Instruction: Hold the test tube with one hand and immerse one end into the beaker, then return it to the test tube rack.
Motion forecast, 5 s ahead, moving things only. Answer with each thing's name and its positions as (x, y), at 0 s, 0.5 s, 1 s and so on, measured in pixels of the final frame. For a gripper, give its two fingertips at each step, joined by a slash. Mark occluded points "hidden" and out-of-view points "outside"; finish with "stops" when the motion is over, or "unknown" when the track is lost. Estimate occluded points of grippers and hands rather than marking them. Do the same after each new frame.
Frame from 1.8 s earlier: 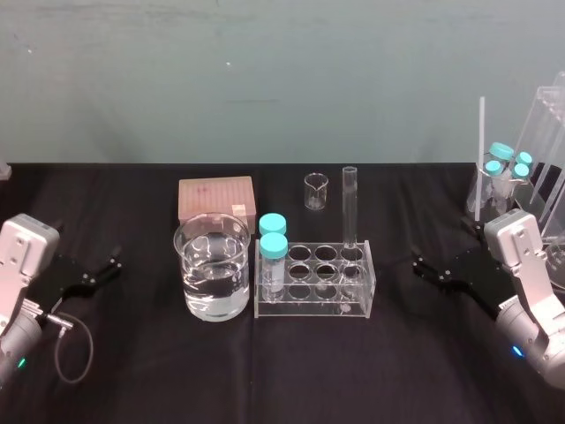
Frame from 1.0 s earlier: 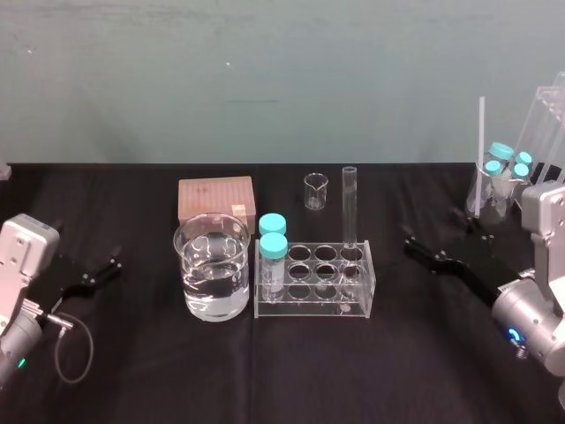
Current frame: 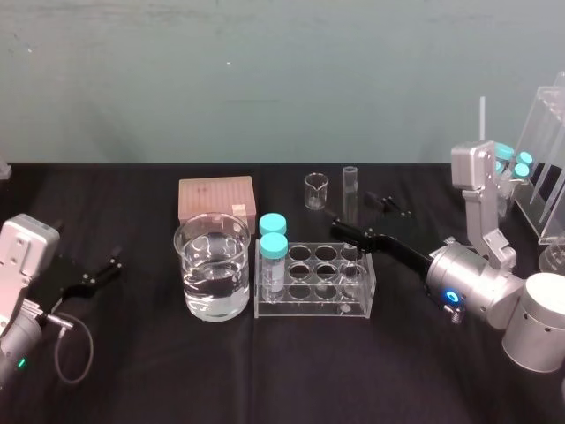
clear glass test tube: (350, 227) (350, 227) (350, 227) (350, 225) (350, 222) (350, 220) (360, 172) (369, 140) (376, 129) (376, 136) (375, 140)
robot's right gripper: (323, 211)/(362, 195) (319, 208)/(357, 192) (322, 206)/(354, 193) (332, 202)/(346, 197) (336, 202)/(345, 198) (338, 188)/(347, 184) (343, 152)/(352, 147) (364, 100)/(374, 94) (365, 103)/(375, 97) (365, 109)/(376, 103) (365, 112)/(375, 106)

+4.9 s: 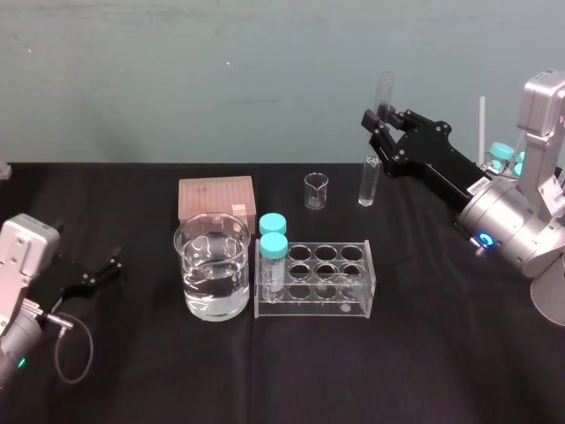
clear glass test tube: (376, 139) (371, 143) (302, 146) (216, 149) (210, 176) (207, 200) (208, 207) (210, 214) (212, 219) stops
robot's right gripper: (365, 112)/(375, 106) (363, 115)/(373, 110) (283, 100)/(292, 93) (199, 124)/(207, 115) (185, 152)/(193, 144) (188, 172)/(196, 164) (191, 185)/(199, 177) (194, 191)/(201, 183) (196, 197)/(203, 189) stops

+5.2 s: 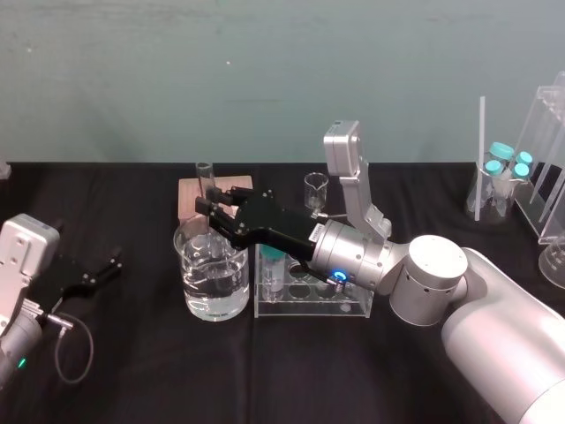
clear glass test tube: (212, 221) (212, 220) (211, 221) (211, 222) (210, 223) (210, 224) (211, 223) (211, 223) (211, 223) (218, 199) (229, 161)
robot's right gripper: (195, 200)/(202, 192) (196, 198)/(203, 191) (195, 199)/(202, 192) (195, 202)/(202, 195) (194, 204)/(201, 196) (195, 206)/(202, 198) (195, 206)/(203, 198) (195, 204)/(202, 197) (195, 204)/(203, 197) (195, 205)/(202, 197) (194, 187)/(201, 179)

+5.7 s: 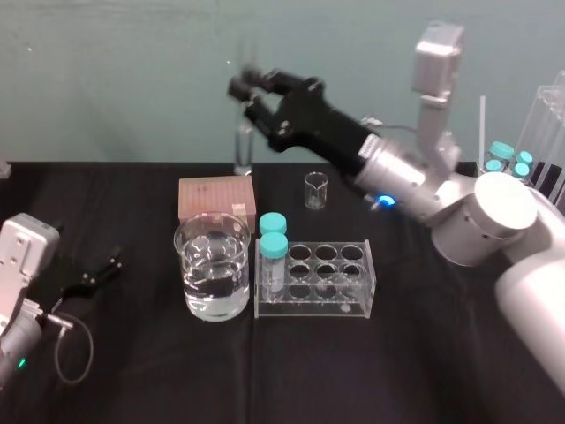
clear glass test tube: (245, 107) (293, 137) (341, 168) (366, 190) (363, 201) (360, 208) (358, 214) (357, 222) (356, 226) stops
robot's right gripper: (237, 75)/(246, 66) (336, 98)/(346, 91) (360, 150)/(370, 145) (357, 166)/(367, 161) (354, 173)/(364, 169) (351, 183)/(360, 179) (350, 190)/(359, 185) (348, 195)/(357, 190) (346, 201)/(355, 197) (345, 205)/(354, 200) (343, 205)/(355, 199)

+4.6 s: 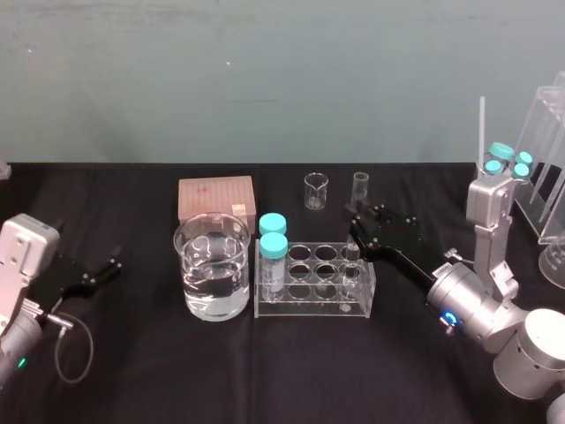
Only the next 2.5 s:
robot's right gripper: (345, 205)/(354, 200) (341, 205)/(356, 198) (331, 209)/(365, 193) (396, 159)/(444, 147) (409, 210)/(456, 204) (409, 206)/(456, 200)

